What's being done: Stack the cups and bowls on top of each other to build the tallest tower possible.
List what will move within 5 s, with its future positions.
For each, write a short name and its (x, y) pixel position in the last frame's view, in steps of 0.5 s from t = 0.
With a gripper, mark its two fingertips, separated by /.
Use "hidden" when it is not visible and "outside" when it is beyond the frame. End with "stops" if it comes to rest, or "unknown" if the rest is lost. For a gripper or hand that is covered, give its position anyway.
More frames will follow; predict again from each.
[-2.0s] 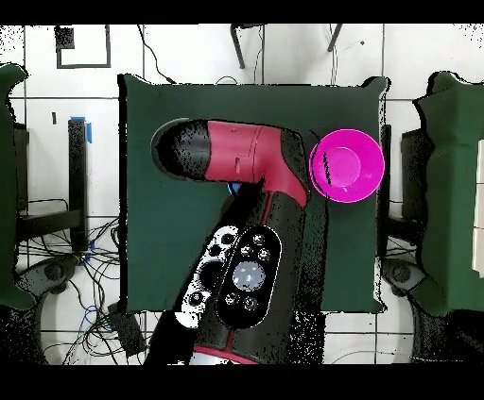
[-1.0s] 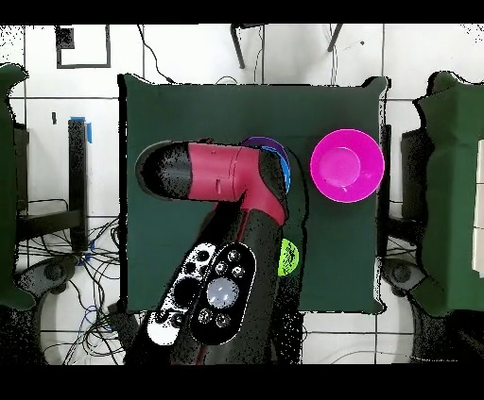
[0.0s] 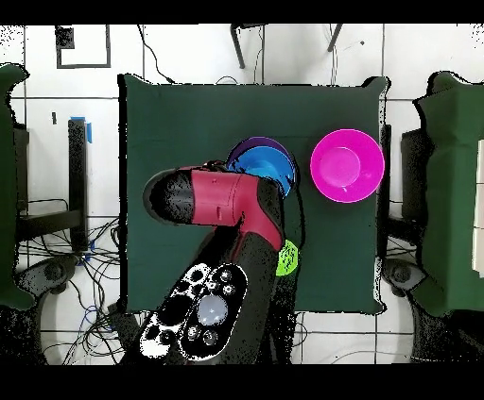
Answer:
gripper: (246, 176)/(246, 176) (251, 171)/(251, 171) (253, 172)/(253, 172) (255, 172)/(255, 172) (258, 171)/(258, 171) (250, 168)/(250, 168) (245, 166)/(245, 166) (245, 162)/(245, 162) (243, 156)/(246, 158) (237, 151)/(251, 160) (235, 150)/(250, 159)

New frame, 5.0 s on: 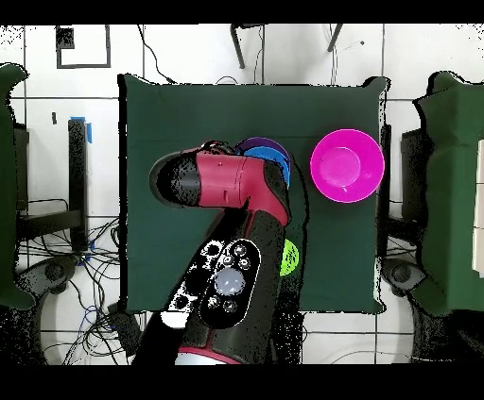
gripper: (235, 150)/(250, 159) (240, 148)/(254, 157) (261, 133)/(276, 143) (287, 110)/(301, 121) (296, 110)/(311, 119) (282, 124)/(297, 131) (285, 133)/(300, 138) (297, 129)/(312, 133) (302, 128)/(317, 133) (305, 129)/(320, 133) (301, 135)/(316, 139)

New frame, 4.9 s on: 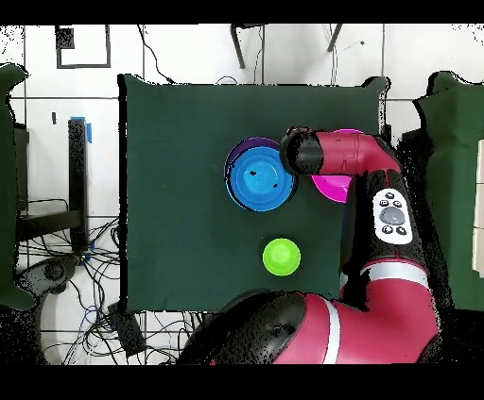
pink bowl: (347, 165) (348, 166) (351, 167) (361, 171) (376, 180) stops
gripper: (302, 134)/(317, 137) (298, 141)/(312, 145) (299, 143)/(313, 147) (313, 146)/(327, 150) (333, 150)/(347, 155) (328, 140)/(342, 145) (308, 134)/(322, 138) (300, 128)/(315, 132) (306, 125)/(321, 128) (311, 141)/(326, 144) (325, 161)/(340, 164)

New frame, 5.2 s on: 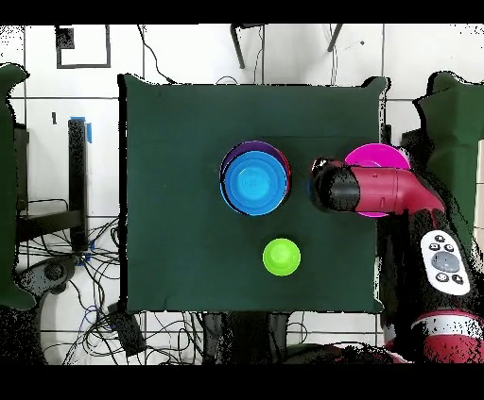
pink bowl: (375, 180) (375, 180) (375, 180) (375, 180) (375, 180) (375, 180) (381, 183) (385, 195) (383, 214) (375, 222) (366, 214)
gripper: (329, 163)/(344, 167) (334, 167)/(349, 171) (334, 170)/(349, 174) (335, 172)/(350, 176) (337, 178)/(351, 182) (336, 182)/(350, 185) (344, 190)/(345, 190) (355, 191)/(355, 191) (351, 204)/(351, 204) (344, 204)/(344, 204) (333, 192)/(333, 192)

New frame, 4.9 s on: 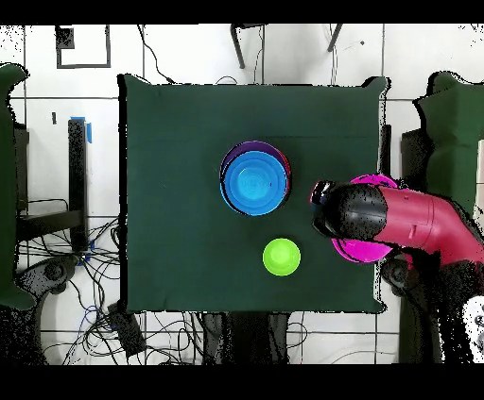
pink bowl: (369, 218) (352, 206) (322, 202) (293, 200) (282, 204) (278, 205) (273, 205) (270, 205) (269, 206) (268, 196) (265, 182)
gripper: (338, 195)/(338, 195) (320, 189)/(320, 189) (292, 179)/(292, 179) (262, 175)/(262, 175) (252, 180)/(252, 180) (251, 183)/(251, 183) (245, 183)/(245, 183) (240, 187)/(240, 187) (242, 188)/(242, 188) (243, 174)/(243, 174) (241, 158)/(241, 158)

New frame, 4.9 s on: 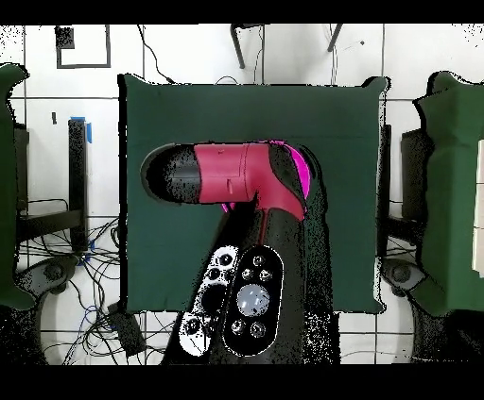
pink bowl: (265, 183) (258, 180) (258, 187) (265, 192) (267, 195) (262, 191) (253, 190) (248, 192) (249, 194) (255, 194) (260, 192)
gripper: (241, 158)/(241, 158) (230, 157)/(230, 157) (227, 167)/(227, 167) (235, 171)/(235, 171) (237, 174)/(237, 174) (230, 173)/(230, 173) (223, 167)/(223, 167) (220, 169)/(220, 169) (221, 169)/(221, 169) (229, 167)/(229, 167) (234, 164)/(234, 164)

